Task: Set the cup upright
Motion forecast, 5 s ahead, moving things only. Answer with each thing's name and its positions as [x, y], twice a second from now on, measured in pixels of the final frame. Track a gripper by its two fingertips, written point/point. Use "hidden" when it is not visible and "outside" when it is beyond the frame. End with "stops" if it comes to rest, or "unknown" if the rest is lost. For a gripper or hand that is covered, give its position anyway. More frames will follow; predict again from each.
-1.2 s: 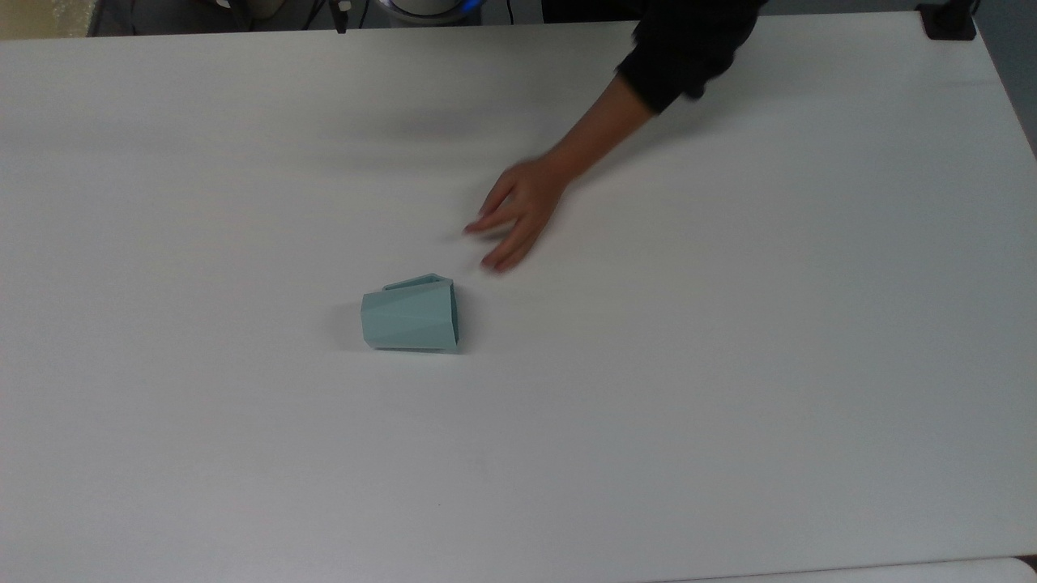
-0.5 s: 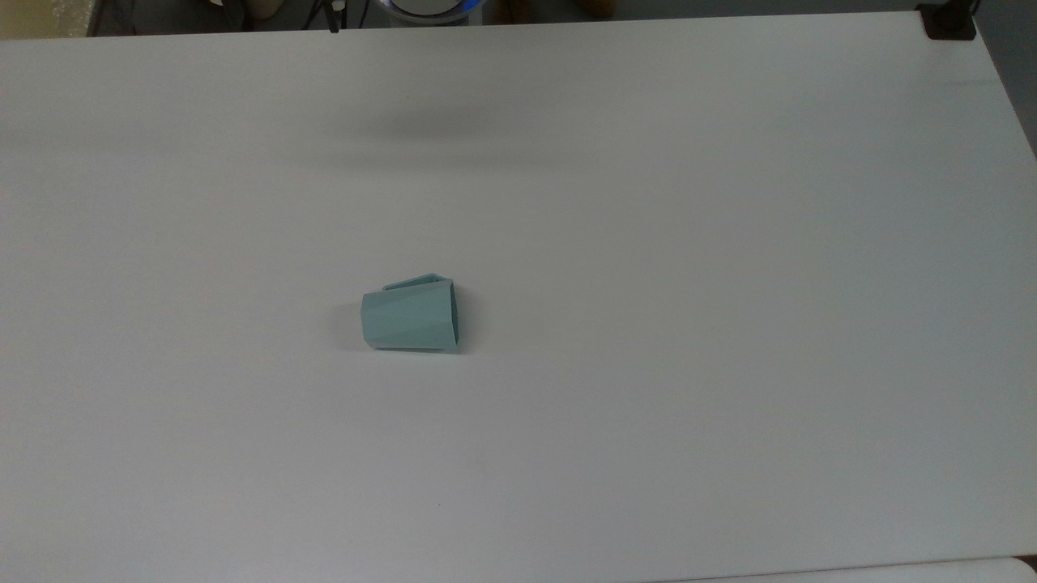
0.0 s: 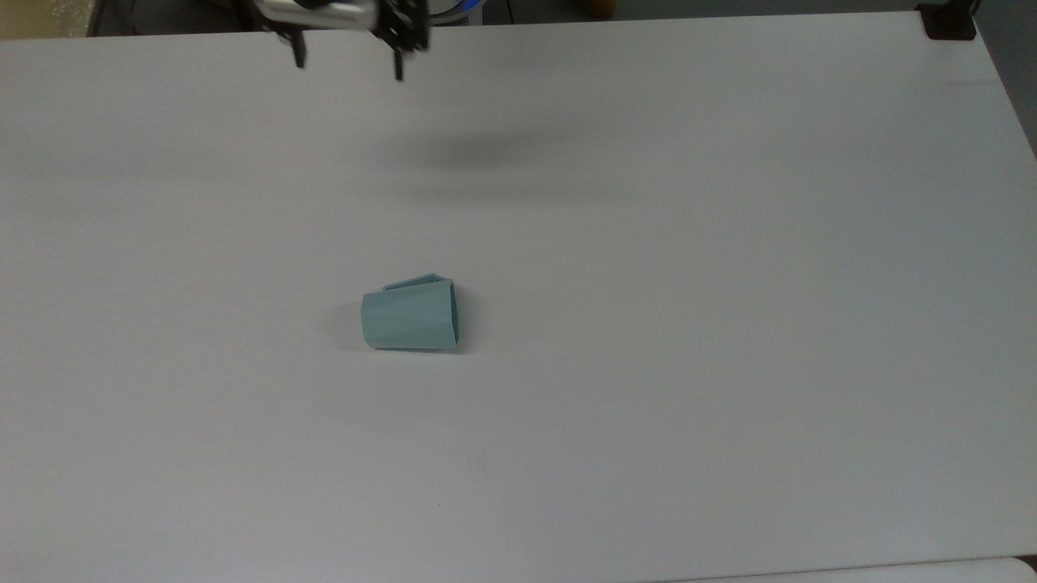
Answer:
teal hexagonal mug: [410, 314] [410, 314] [410, 314] [410, 314] [410, 314] [409, 315] [410, 316] [409, 292] [407, 233] [407, 163] [388, 153]
black robot gripper: [301, 66]/[400, 81] [399, 173]/[485, 200] [452, 239]/[505, 271] [443, 280]/[482, 307] [417, 301]/[452, 323] [407, 315]/[430, 326] [406, 317]/[415, 321] [392, 286]/[400, 291] [375, 227]/[383, 231] [364, 163]/[372, 165] [352, 158]/[360, 158]

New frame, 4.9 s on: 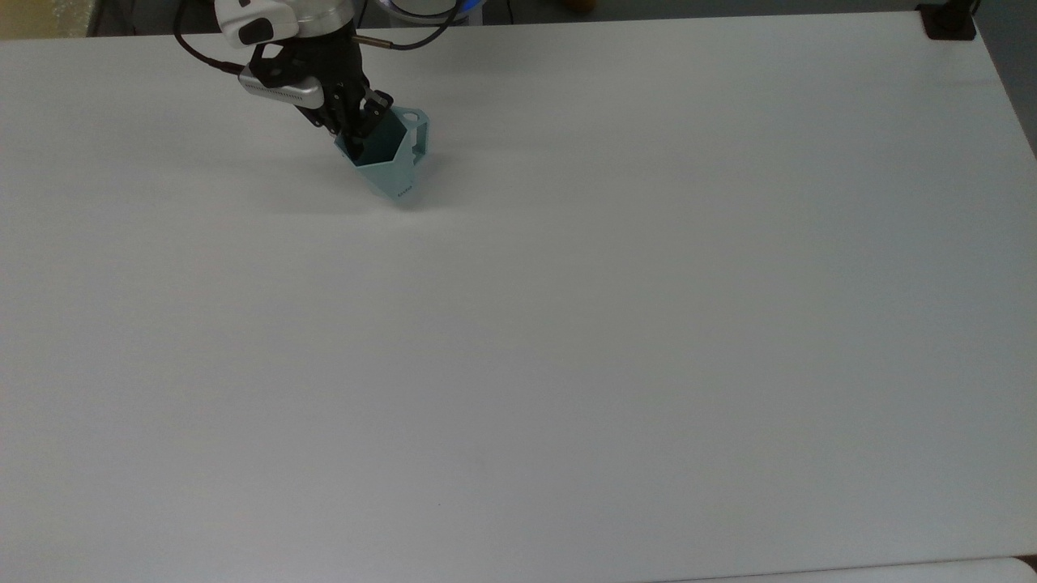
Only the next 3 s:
teal hexagonal mug: [386, 151] [405, 175] [410, 185] stops
black robot gripper: [350, 155]/[358, 155] [371, 176]/[379, 177] [372, 183]/[389, 187] [344, 161]/[400, 174] [301, 99]/[383, 116] [246, 48]/[340, 59] [235, 29]/[330, 39]

